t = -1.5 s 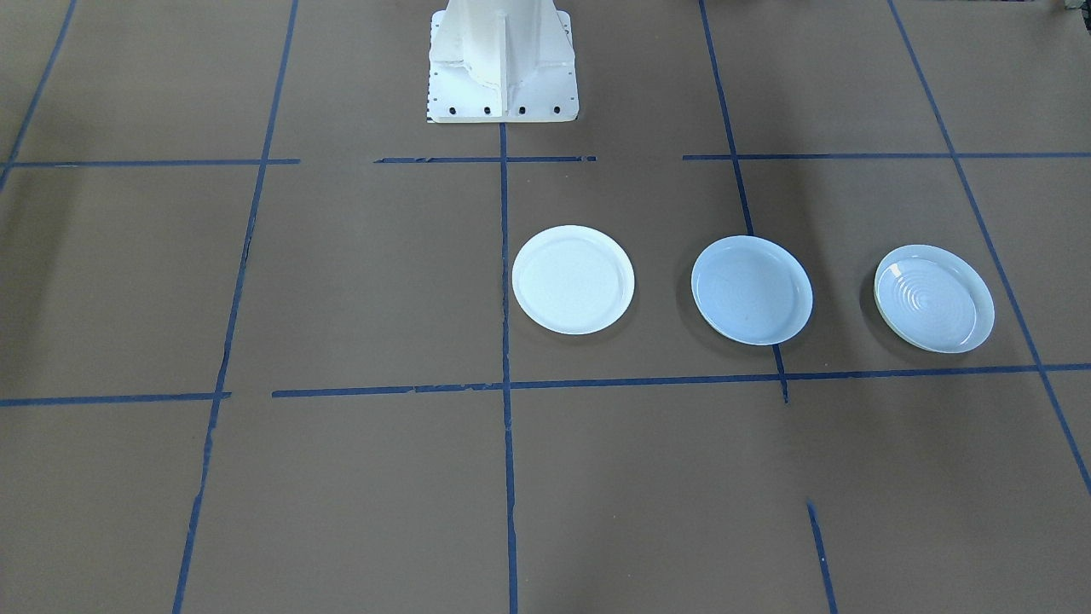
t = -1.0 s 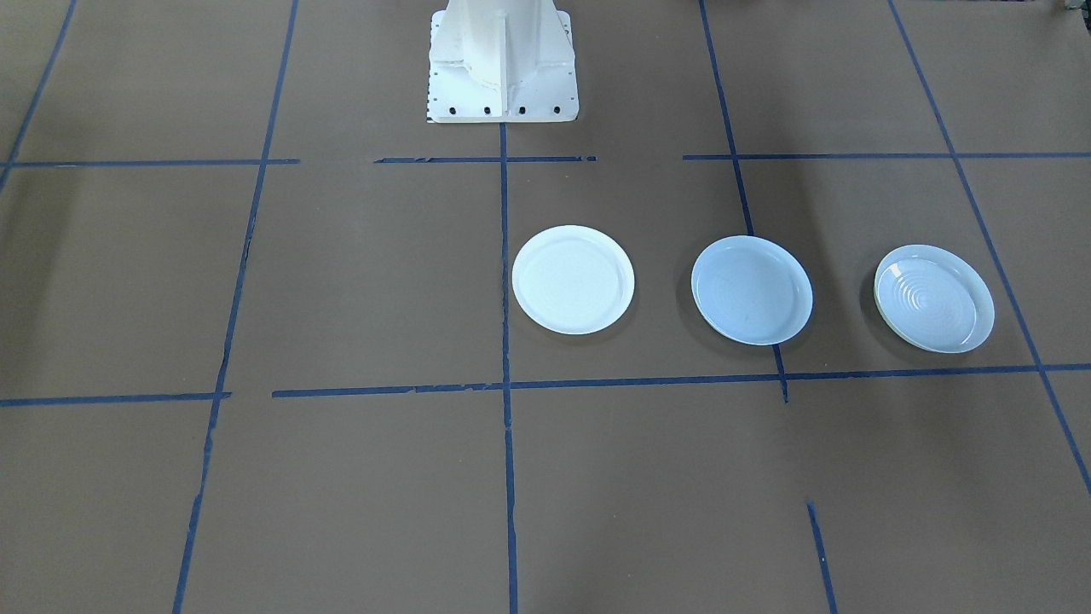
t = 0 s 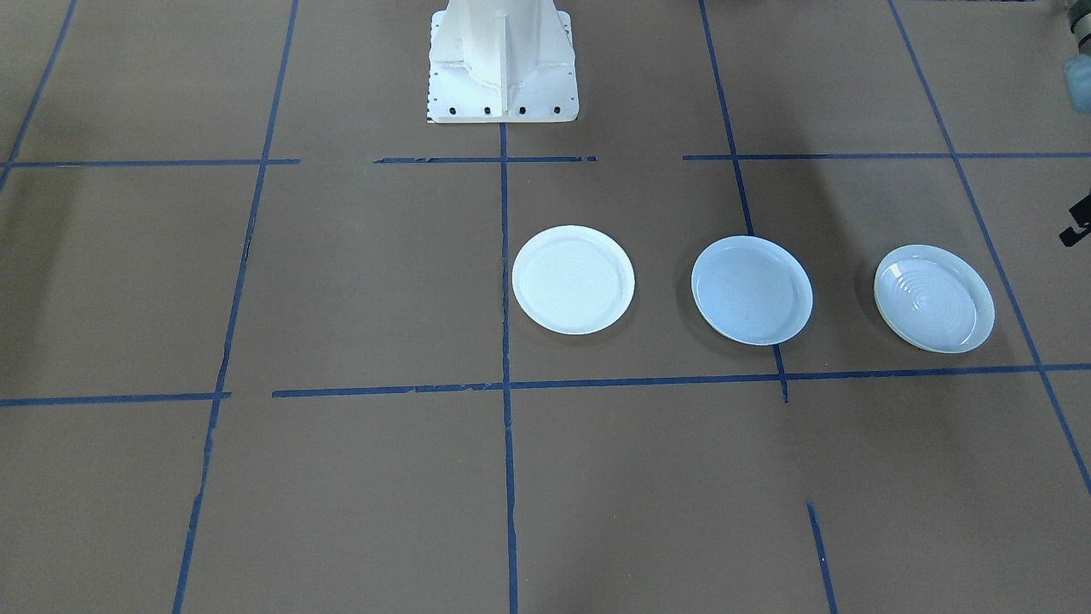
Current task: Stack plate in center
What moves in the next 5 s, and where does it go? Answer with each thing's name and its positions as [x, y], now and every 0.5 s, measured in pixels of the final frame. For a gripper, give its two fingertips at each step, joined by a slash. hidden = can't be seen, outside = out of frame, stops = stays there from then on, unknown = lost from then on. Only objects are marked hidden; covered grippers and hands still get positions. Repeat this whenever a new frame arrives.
light blue plate: [934, 298] [934, 298] [934, 298] [934, 298] [924, 287] [909, 270] [865, 272] [815, 278] [769, 284] [755, 289] [752, 290]
black robot gripper: [1062, 237]/[1067, 246] [1022, 264]/[1028, 271] [982, 290]/[989, 297] [969, 295]/[975, 302] [961, 283]/[967, 291] [954, 267]/[959, 275] [911, 265]/[916, 273] [860, 266]/[866, 274] [811, 264]/[818, 273] [780, 249]/[789, 256] [726, 249]/[735, 257]

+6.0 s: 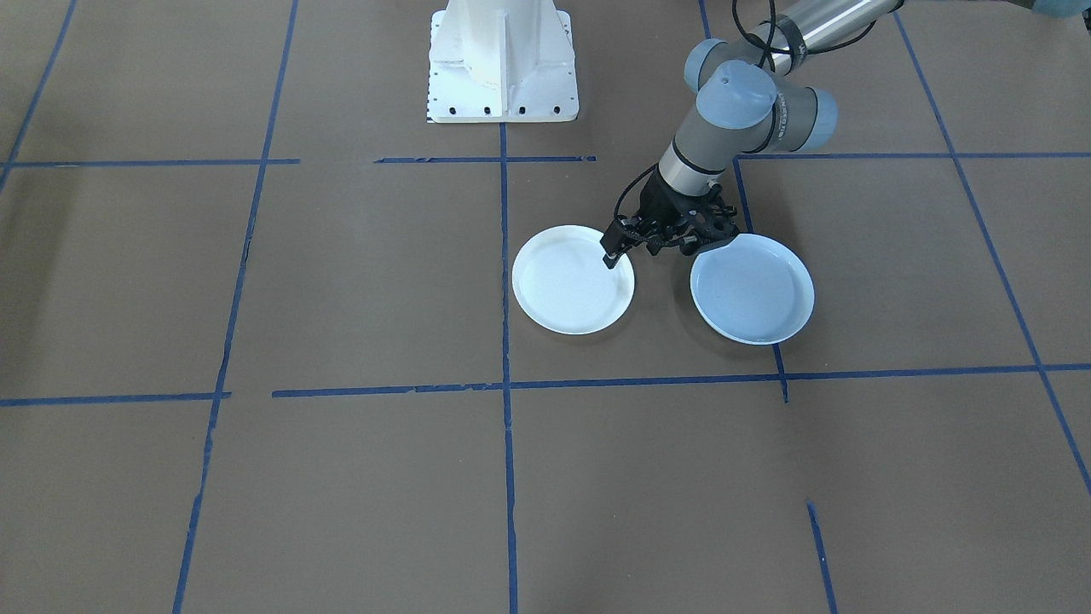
white plate: [573, 280] [571, 280] [569, 281] [585, 282] [644, 282] [704, 283] [747, 284] stops
black robot gripper: [605, 259]/[612, 268] [608, 258]/[614, 267] [611, 257]/[617, 265] [631, 257]/[637, 266] [694, 263]/[700, 272] [757, 269]/[763, 277] [801, 272]/[811, 280] [801, 267]/[821, 277] [830, 264]/[861, 274] [904, 263]/[950, 273] outside

